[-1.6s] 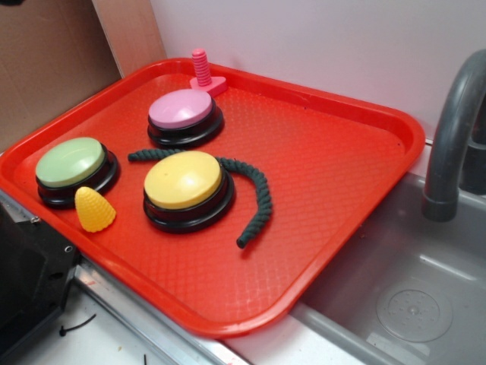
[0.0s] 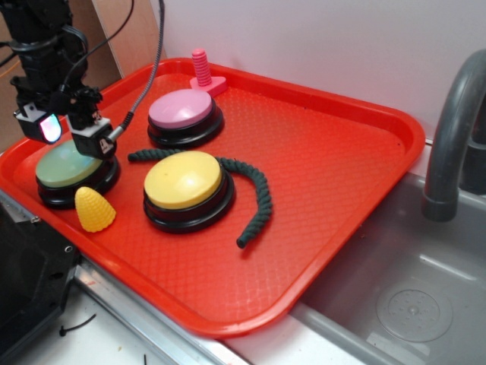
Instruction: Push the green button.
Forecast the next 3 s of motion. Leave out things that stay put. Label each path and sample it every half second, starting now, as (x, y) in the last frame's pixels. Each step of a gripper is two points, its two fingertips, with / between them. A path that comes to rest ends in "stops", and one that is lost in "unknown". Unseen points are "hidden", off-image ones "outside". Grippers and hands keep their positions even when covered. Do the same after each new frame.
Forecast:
robot's right gripper: (55, 140)/(100, 151) (68, 148)/(113, 159) (55, 143)/(102, 153) (28, 115)/(79, 122) (30, 104)/(82, 110) (26, 88)/(79, 93) (24, 74)/(78, 78)

